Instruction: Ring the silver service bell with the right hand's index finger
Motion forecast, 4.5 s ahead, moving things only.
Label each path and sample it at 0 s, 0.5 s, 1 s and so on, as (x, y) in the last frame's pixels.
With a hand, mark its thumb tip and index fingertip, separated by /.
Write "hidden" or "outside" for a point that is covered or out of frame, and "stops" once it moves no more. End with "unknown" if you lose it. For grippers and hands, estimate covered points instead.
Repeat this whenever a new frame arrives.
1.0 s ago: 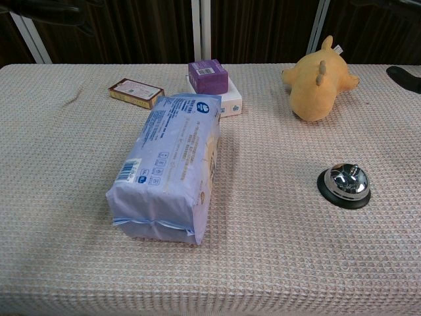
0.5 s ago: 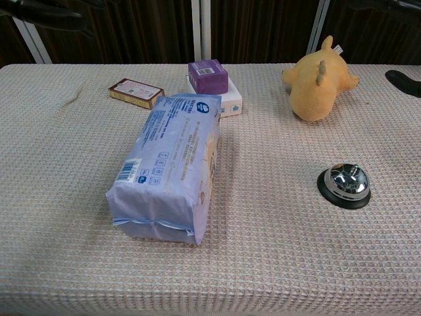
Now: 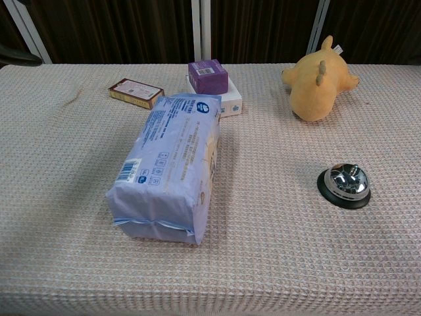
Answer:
right robot hand: outside (420, 199)/(403, 152) (409, 204)/(365, 158) (407, 214)/(355, 166) (403, 202)/(354, 155) (402, 209)/(353, 159) (401, 195)/(353, 147) (403, 200)/(354, 154) (406, 205)/(357, 159) outside

